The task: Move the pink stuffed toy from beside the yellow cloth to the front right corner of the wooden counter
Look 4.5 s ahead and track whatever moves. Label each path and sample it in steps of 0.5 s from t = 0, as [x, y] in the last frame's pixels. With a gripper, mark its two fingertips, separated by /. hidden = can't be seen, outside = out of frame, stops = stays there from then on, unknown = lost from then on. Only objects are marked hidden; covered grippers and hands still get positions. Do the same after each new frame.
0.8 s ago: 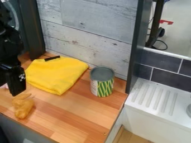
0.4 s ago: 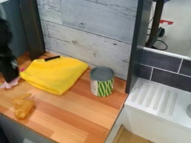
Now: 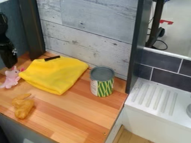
pink stuffed toy: [12, 78] [12, 78] [12, 78] [10, 78] [10, 78] [15, 65] [35, 73] [73, 110] [88, 137] [84, 130]
black robot gripper: [0, 63]/[11, 67] [0, 66]/[12, 70] [0, 72]/[14, 77] [0, 79]/[13, 83] [4, 85]/[11, 79] [7, 72]/[14, 67] [24, 81]/[33, 75] [61, 119]/[72, 113] [78, 142]/[90, 140] [71, 139]/[89, 136]

